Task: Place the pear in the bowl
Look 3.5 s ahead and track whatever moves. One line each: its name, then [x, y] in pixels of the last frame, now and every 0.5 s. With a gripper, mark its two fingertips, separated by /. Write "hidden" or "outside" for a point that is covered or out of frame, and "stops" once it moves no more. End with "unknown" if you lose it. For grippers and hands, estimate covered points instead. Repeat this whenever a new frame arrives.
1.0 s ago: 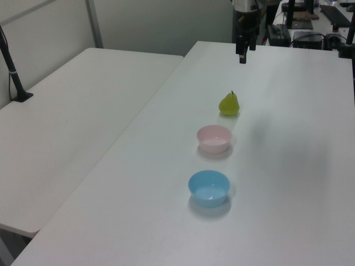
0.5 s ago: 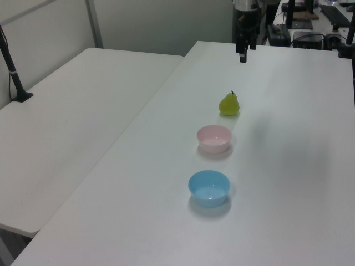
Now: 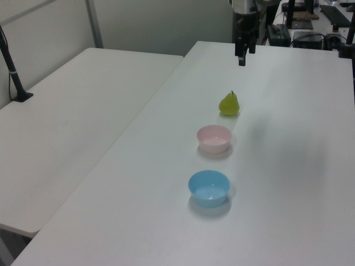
green pear: [229, 105] [229, 105] [229, 105] [228, 105] [224, 86] [212, 96] [210, 119] [211, 132]
gripper: [252, 53]/[243, 65] [239, 78]/[230, 90] [234, 94]/[228, 108] [232, 103]/[227, 113] [228, 86]/[223, 95] [216, 92]/[211, 102] [212, 119]/[209, 130] [213, 125]/[209, 141]

